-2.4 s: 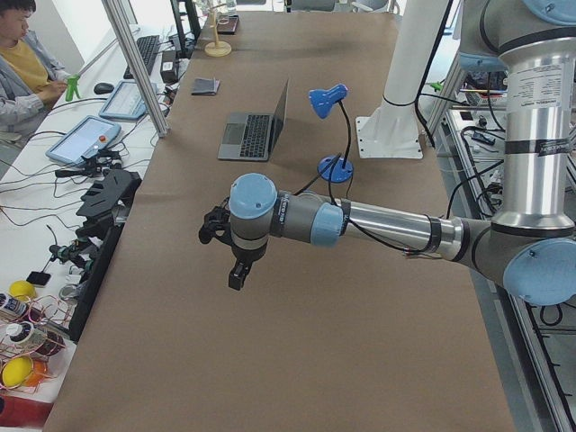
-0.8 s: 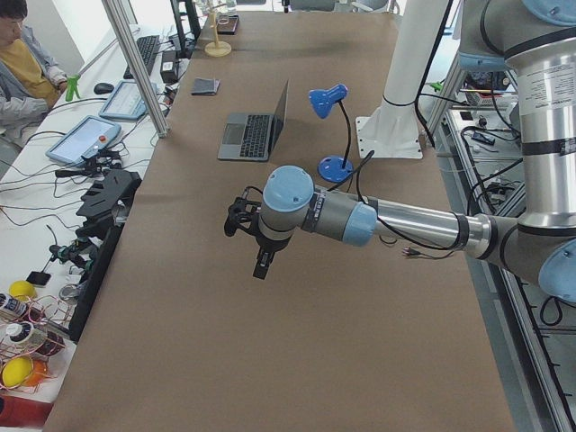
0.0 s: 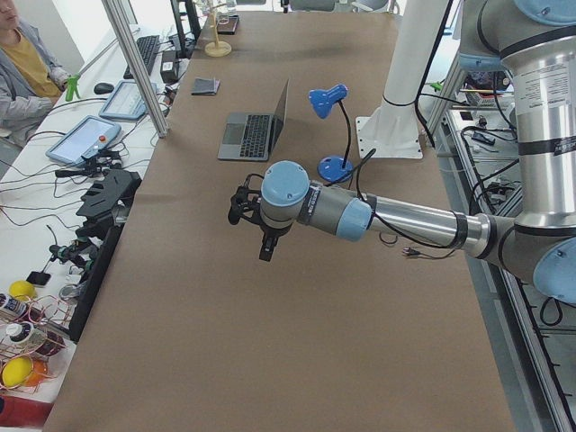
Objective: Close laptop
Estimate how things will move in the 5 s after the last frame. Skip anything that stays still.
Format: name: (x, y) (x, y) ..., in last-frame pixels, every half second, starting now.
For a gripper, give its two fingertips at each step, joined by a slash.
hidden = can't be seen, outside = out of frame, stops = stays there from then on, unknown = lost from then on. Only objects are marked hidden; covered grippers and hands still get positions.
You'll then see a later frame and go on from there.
left gripper: (265, 261)/(266, 259) (276, 213)/(279, 212) (288, 165)/(291, 165) (296, 136)/(300, 136) (298, 129)/(301, 129) (295, 128)/(298, 128) (292, 127)/(296, 127) (287, 123)/(291, 123) (275, 120)/(279, 120) (260, 119)/(264, 119) (245, 129)/(248, 129)
right gripper: outside outside outside (305, 58)/(307, 58) (307, 64)/(309, 64) (301, 70)/(304, 70) (295, 76)/(298, 76) (289, 75)/(292, 75) (276, 73)/(279, 73) (261, 72)/(264, 72) (249, 80)/(252, 80)

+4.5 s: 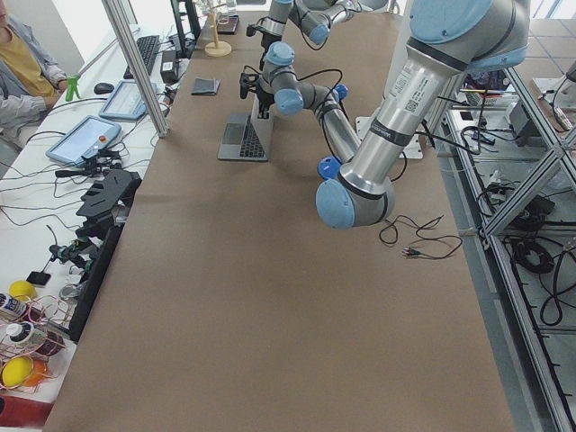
left gripper: (261, 118)/(265, 118) (246, 128)/(250, 128) (232, 138)/(234, 138) (225, 144)/(228, 144) (226, 147)/(229, 147) (229, 162)/(230, 162) (231, 181)/(231, 179) (236, 206)/(235, 203) (246, 247)/(246, 244) (256, 288)/(257, 285) (258, 298)/(258, 295)
right gripper: (262, 71)/(265, 71) (250, 80)/(252, 80) (238, 88)/(240, 88) (232, 97)/(234, 97) (232, 105)/(235, 105) (245, 80)/(248, 80) (261, 47)/(264, 47) (273, 24)/(275, 24) outside outside outside

